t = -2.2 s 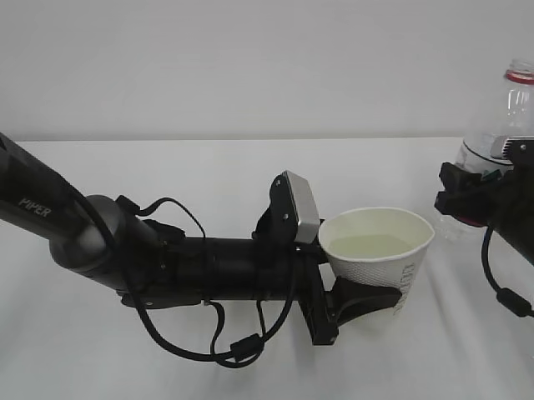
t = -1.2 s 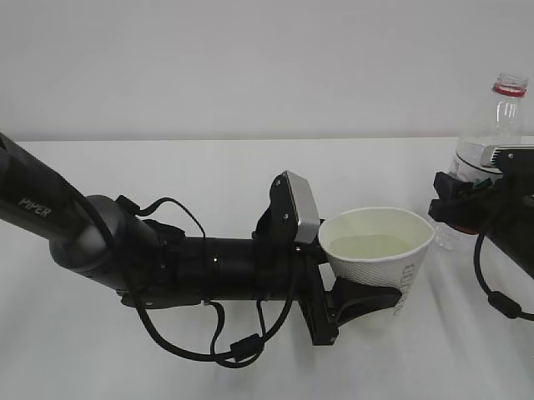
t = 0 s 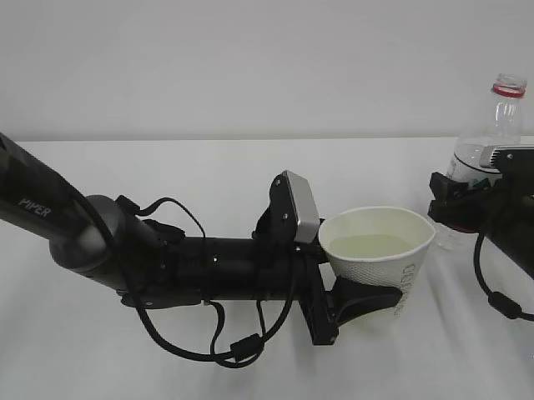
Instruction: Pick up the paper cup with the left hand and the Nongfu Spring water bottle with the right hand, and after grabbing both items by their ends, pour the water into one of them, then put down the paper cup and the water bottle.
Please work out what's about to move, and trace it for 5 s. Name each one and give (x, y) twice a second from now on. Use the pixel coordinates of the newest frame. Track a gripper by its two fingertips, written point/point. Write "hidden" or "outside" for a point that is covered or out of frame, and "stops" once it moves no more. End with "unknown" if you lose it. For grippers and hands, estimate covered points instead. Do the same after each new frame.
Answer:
white paper cup: (375, 264) (376, 264) (376, 264) (376, 263) (374, 259) (371, 253) (366, 244) (354, 232) (336, 220) (308, 205) (277, 197)
clear water bottle with red label: (479, 168) (472, 173) stops
robot's left gripper: (377, 253)/(395, 291) (377, 253)/(395, 291) (377, 253)/(395, 291) (377, 253)/(395, 291) (375, 249)/(394, 285) (374, 246)/(394, 282) (368, 233)/(390, 267) (350, 220)/(374, 249) (331, 207)/(357, 231) (305, 196)/(333, 216) (264, 194)/(294, 209)
robot's right gripper: (436, 183)/(474, 181) (432, 179)/(478, 177) (428, 179)/(475, 176) (432, 185)/(480, 181) (444, 198)/(494, 193) (472, 201)/(526, 198) (490, 189)/outside (496, 199)/outside (498, 203)/outside stops

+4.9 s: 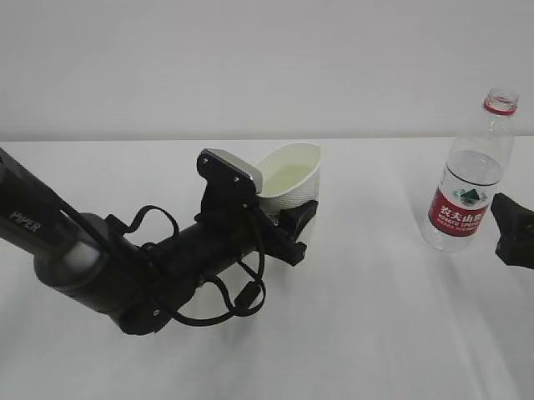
white paper cup: (287, 195) (245, 203) (222, 195) (210, 192) (193, 191) (167, 184) (145, 180) (134, 182) (140, 189) (147, 195) (149, 196)
robot's left gripper: (280, 189)/(310, 205) (236, 200)/(267, 212) (213, 193)/(245, 201) (197, 191)/(230, 199) (186, 192)/(219, 199) (153, 186)/(187, 191) (131, 182)/(165, 186) (121, 186)/(156, 190) (123, 192)/(159, 196) (133, 196)/(167, 201) (135, 197)/(169, 202)

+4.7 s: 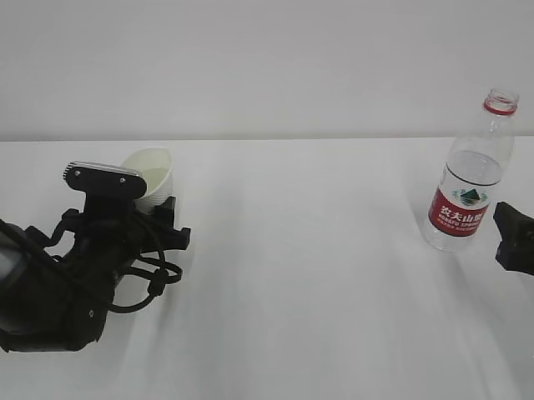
white paper cup: (149, 196) (149, 196) (150, 196) (151, 198) (151, 200) (154, 201) (159, 203) (165, 205) (166, 205) (164, 204) (161, 202)
robot's left gripper: (135, 197)/(169, 202) (135, 197)/(169, 202) (133, 197)/(171, 202) (131, 196)/(174, 203) (130, 196)/(175, 203) (126, 192)/(177, 199) (128, 192)/(178, 199) (143, 217)/(194, 229) (131, 220)/(184, 231) (121, 221)/(171, 230) (120, 210)/(167, 217)
robot's right gripper: (503, 214)/outside (503, 214)/outside (503, 214)/outside (499, 214)/outside (499, 214)/outside (499, 214)/outside (499, 214)/outside (499, 214)/outside (497, 214)/outside (494, 227)/outside (494, 225)/outside

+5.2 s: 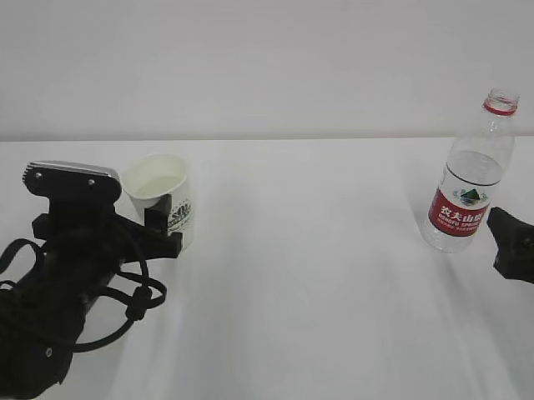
robot's left gripper: (117, 193)/(164, 199) (100, 145)/(149, 146) (88, 116)/(139, 113) (75, 91)/(125, 87) (83, 76)/(132, 73) (119, 52)/(166, 49) (95, 23)/(142, 19) outside (15, 20)/(58, 34) outside/(36, 83) outside
robot's right gripper: (496, 219)/outside (512, 190)/outside (522, 162)/outside outside outside outside outside outside stops

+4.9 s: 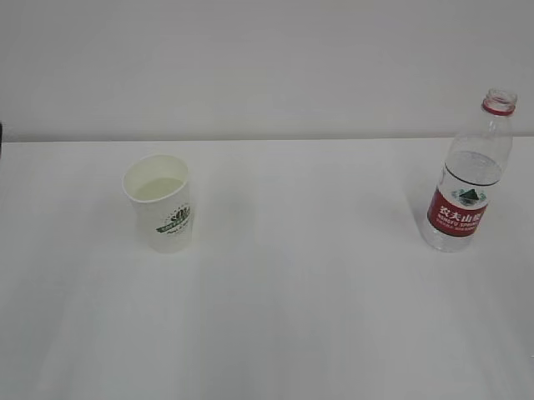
robot's left gripper: outside/(1, 135) outside outside outside stops

